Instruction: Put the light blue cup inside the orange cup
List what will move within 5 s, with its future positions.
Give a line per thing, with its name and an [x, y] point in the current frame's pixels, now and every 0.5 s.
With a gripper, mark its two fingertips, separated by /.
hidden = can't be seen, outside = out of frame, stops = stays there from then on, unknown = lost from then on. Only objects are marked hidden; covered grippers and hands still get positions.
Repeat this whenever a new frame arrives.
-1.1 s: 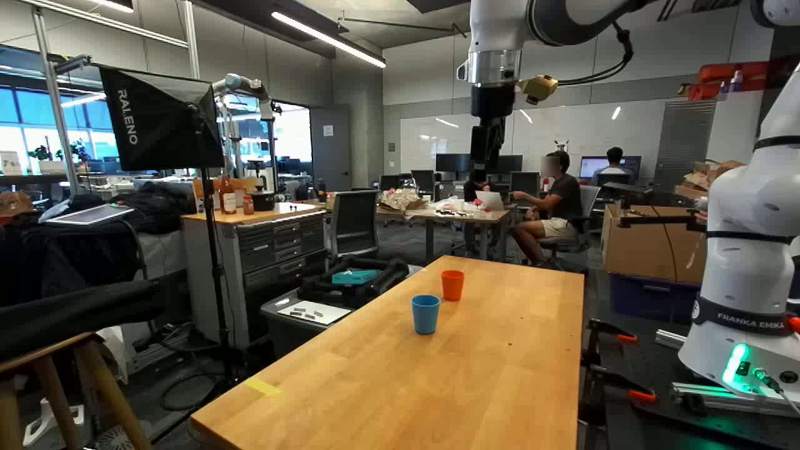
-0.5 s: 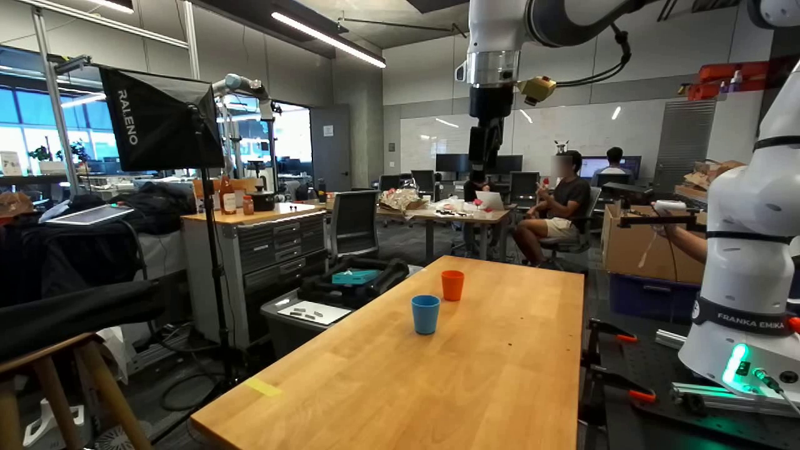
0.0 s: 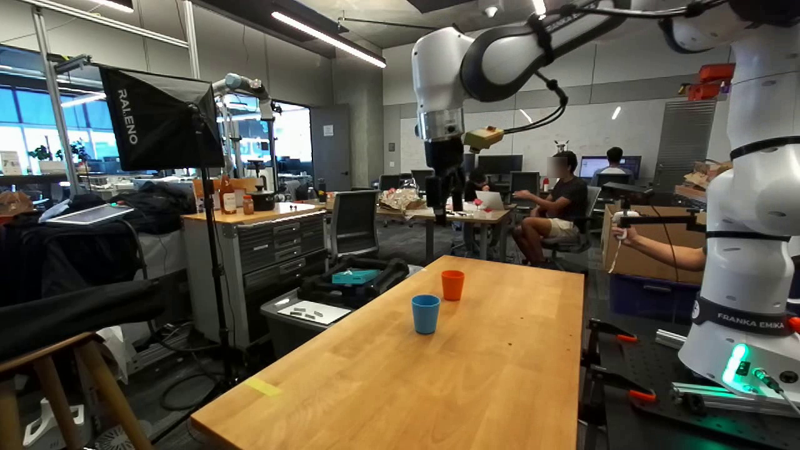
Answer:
light blue cup: [425, 314] [425, 314] [425, 314] [425, 314] [425, 314] [424, 312] [414, 283] [404, 254] [424, 245] [446, 238] [453, 245]
gripper: [458, 211]/[443, 224] [436, 242]/[418, 256] [426, 273]/[406, 288] [424, 293]/[403, 309] [425, 298]/[404, 314] [420, 308]/[409, 315] [413, 307]/[412, 307] [394, 256]/[392, 256] [420, 220]/[419, 221] [440, 228]/[439, 229] [444, 249]/[443, 250]

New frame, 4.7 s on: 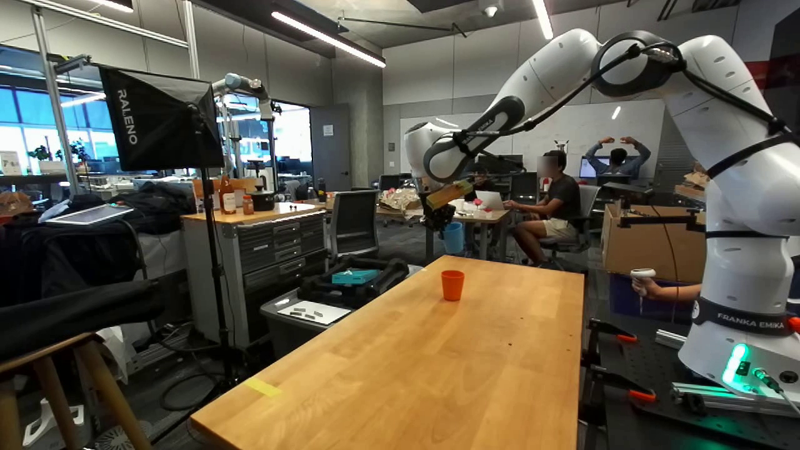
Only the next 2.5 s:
light blue cup: [454, 238] [452, 252] [450, 267] [452, 279] stops
gripper: [443, 237]/[442, 238] [443, 258]/[442, 258] [442, 262]/[437, 265] [448, 246]/[430, 255] [455, 195]/[436, 201] [451, 180]/[441, 182]

